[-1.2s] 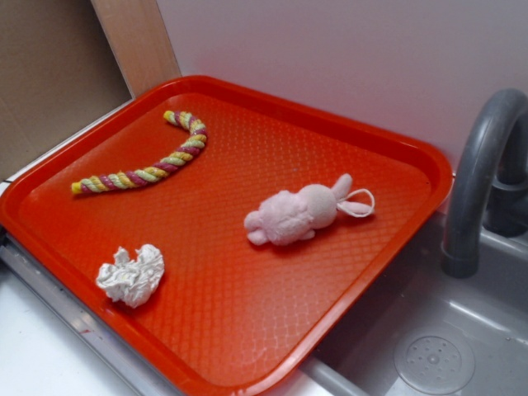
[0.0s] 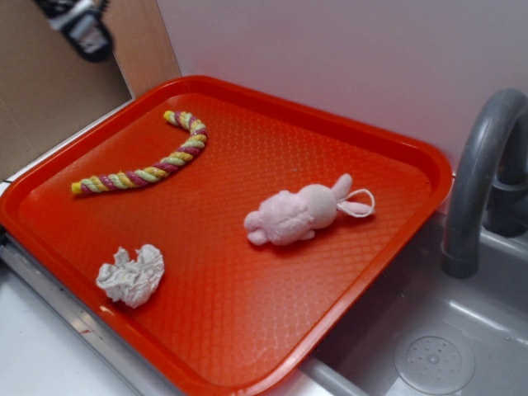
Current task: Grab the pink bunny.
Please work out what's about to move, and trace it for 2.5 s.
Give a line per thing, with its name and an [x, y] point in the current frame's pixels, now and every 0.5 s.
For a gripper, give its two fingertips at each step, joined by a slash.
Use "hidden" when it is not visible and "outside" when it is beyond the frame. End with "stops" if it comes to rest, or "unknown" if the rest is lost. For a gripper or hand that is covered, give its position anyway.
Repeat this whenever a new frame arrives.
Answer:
pink plush bunny: [298, 213] [298, 213] [299, 213] [278, 176] [241, 114] [212, 64]
robot's right gripper: [98, 26]/[117, 52] [218, 114]/[243, 152] [273, 183]/[297, 221] [306, 212]/[325, 251] [277, 189]/[293, 221] [184, 48]/[202, 67]

